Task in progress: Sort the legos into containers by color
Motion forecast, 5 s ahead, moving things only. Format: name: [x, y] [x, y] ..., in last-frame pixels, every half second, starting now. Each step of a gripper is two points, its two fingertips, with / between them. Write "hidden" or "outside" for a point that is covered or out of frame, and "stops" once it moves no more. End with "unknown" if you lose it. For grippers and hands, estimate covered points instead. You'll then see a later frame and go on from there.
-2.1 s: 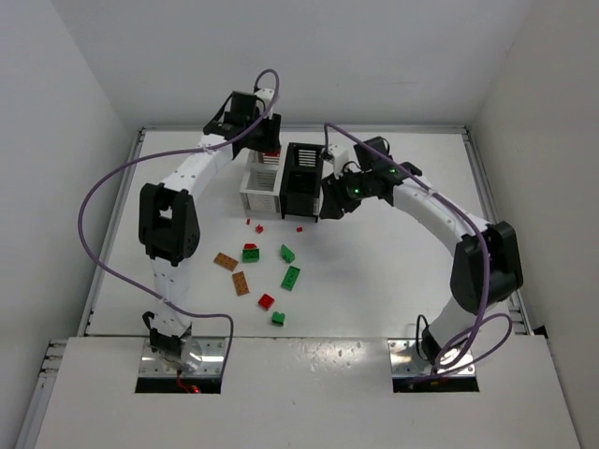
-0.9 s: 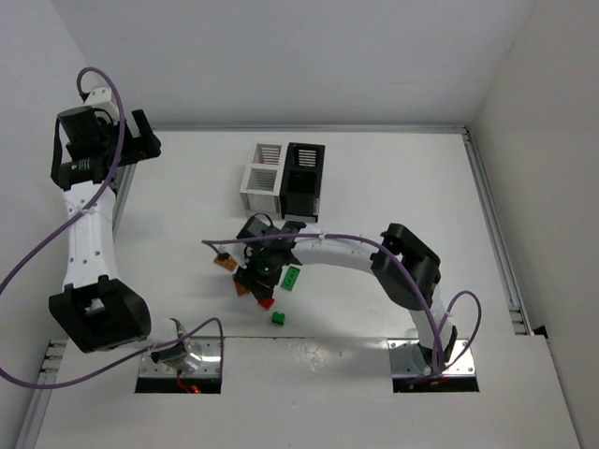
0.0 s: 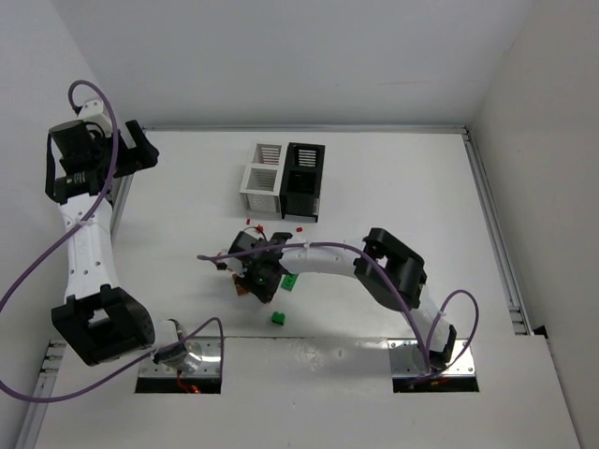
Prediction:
robot's left gripper: [123, 159]/[156, 150] [150, 167]/[182, 162] [179, 181]/[210, 181] [198, 212]/[225, 214] [221, 218]/[245, 221] [242, 222]/[257, 226] [255, 221]/[268, 225] [257, 221]/[268, 224] [257, 227]/[266, 230] [255, 240]/[263, 243] [248, 243]/[262, 247]
robot's right gripper: [265, 297]/[268, 289] [250, 158]/[257, 151] [272, 145]/[280, 140] [266, 145]/[273, 141] [261, 154]/[276, 145] [287, 143]/[303, 135] [301, 136]/[317, 130] [308, 135]/[325, 130] [310, 137]/[327, 132] stops

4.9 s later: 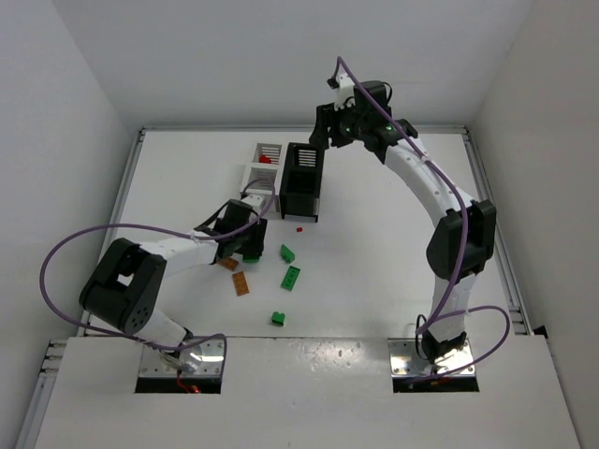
robot's left gripper: [248, 243]/[263, 247] [249, 244]/[261, 247] [249, 243]/[261, 246] [258, 240]/[262, 241] [260, 190]/[265, 192] [265, 153]/[269, 153] [255, 145]/[272, 147] [205, 129]/[223, 126] [178, 148]/[196, 142] stops
robot's right gripper: [312, 139]/[329, 133] [312, 141]/[329, 135] [312, 143]/[329, 137] [312, 143]/[329, 137] [313, 148]/[330, 142] [317, 155]/[333, 149] [308, 187]/[318, 179] [259, 242]/[265, 229] [266, 248]/[274, 233] [261, 243]/[269, 229] [256, 237]/[262, 226]

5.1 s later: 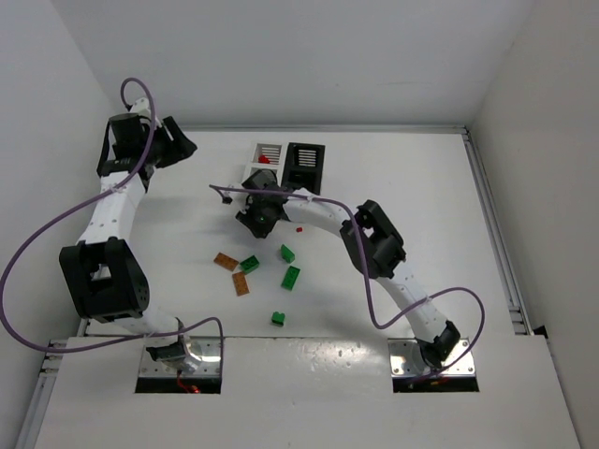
robot's left gripper: [178, 152]/[194, 145] [177, 167]/[195, 162] [200, 211]/[216, 212] [226, 227]/[238, 228] [232, 232]/[240, 233] [241, 231]/[250, 231] [245, 231]/[253, 230] [210, 210]/[224, 209] [162, 193]/[178, 186] [158, 194]/[174, 187] [156, 190]/[172, 183]
robot's right gripper: [257, 235]/[261, 229] [249, 205]/[252, 201] [265, 144]/[269, 142] [261, 160]/[270, 154] [259, 160]/[272, 153] [273, 154]/[286, 147] [276, 162]/[288, 155] [260, 202]/[263, 193] [255, 255]/[264, 245] [234, 238]/[246, 233] [240, 233]/[252, 231]

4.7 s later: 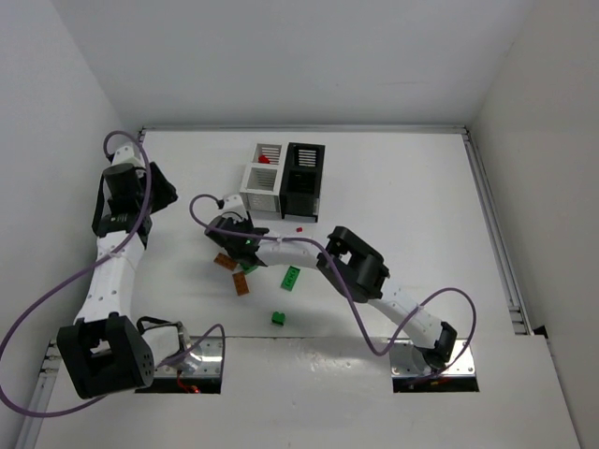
robot's left gripper: [157, 194]/[173, 187] [157, 188]/[173, 180] [159, 187]/[174, 180] [163, 190]/[177, 183] [164, 190]/[178, 182] [164, 191]/[178, 184] [162, 196]/[177, 191] [187, 215]/[201, 226] [240, 243]/[241, 261] [284, 225]/[282, 238] [293, 228]/[291, 239]
robot's right gripper: [237, 235]/[248, 232] [238, 233]/[254, 231] [240, 228]/[251, 227] [242, 219]/[252, 218] [244, 218]/[252, 218] [248, 218]/[252, 218] [258, 228]/[260, 228] [251, 239]/[252, 238] [303, 159]/[305, 158] [352, 164]/[353, 164] [362, 160]/[363, 160]

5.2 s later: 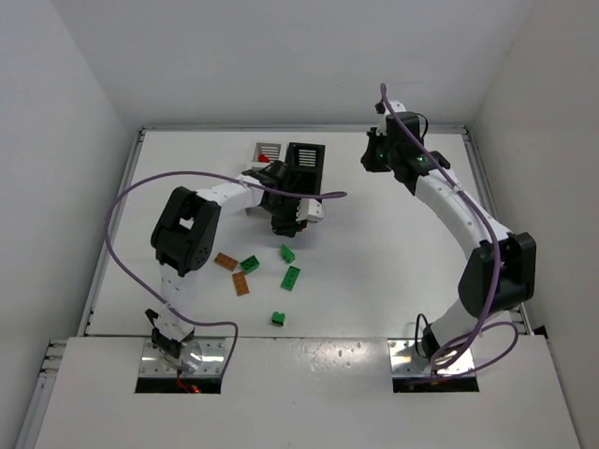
robot's left gripper: [296, 225]/[294, 237] [297, 227]/[296, 238] [302, 227]/[300, 237] [301, 234]/[301, 237] [290, 218]/[290, 221] [236, 183]/[238, 185] [228, 182]/[230, 183] [242, 164]/[244, 165] [273, 138]/[275, 139] [268, 145]/[278, 148] [228, 129]/[245, 133]
robot's right gripper: [365, 159]/[366, 159] [367, 158]/[369, 158] [369, 158]/[371, 158] [368, 160]/[369, 160] [348, 143]/[349, 143] [271, 141]/[272, 141] [264, 153]/[267, 153] [265, 153]/[279, 150] [310, 184]/[321, 177] [309, 214]/[322, 203] [291, 252]/[301, 240]

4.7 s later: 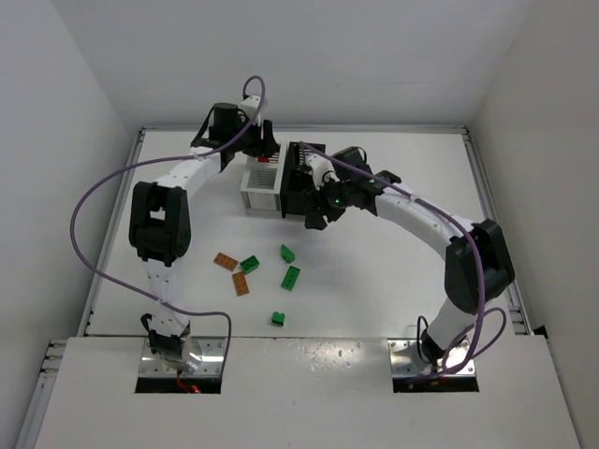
long green plate: [291, 278] [291, 278] [291, 278] [291, 278] [291, 278] [291, 278] [291, 278] [293, 263] [297, 230] [301, 198] [303, 178]
robot's left gripper: [264, 143]/[278, 147] [166, 120]/[202, 125] [178, 187]/[209, 203] [236, 240]/[247, 266] [260, 254]/[274, 277] [263, 252]/[281, 272] [279, 264]/[297, 283] [289, 273]/[300, 284] [284, 223]/[292, 228] [300, 174]/[308, 178] [304, 165]/[311, 168]
robot's right gripper: [306, 226]/[318, 214] [287, 268]/[298, 254] [287, 252]/[291, 247] [281, 139]/[288, 135] [300, 176]/[306, 173] [296, 187]/[310, 181] [314, 150]/[331, 143] [350, 146]/[370, 141] [352, 191]/[370, 185] [344, 206]/[358, 199] [340, 222]/[352, 214]

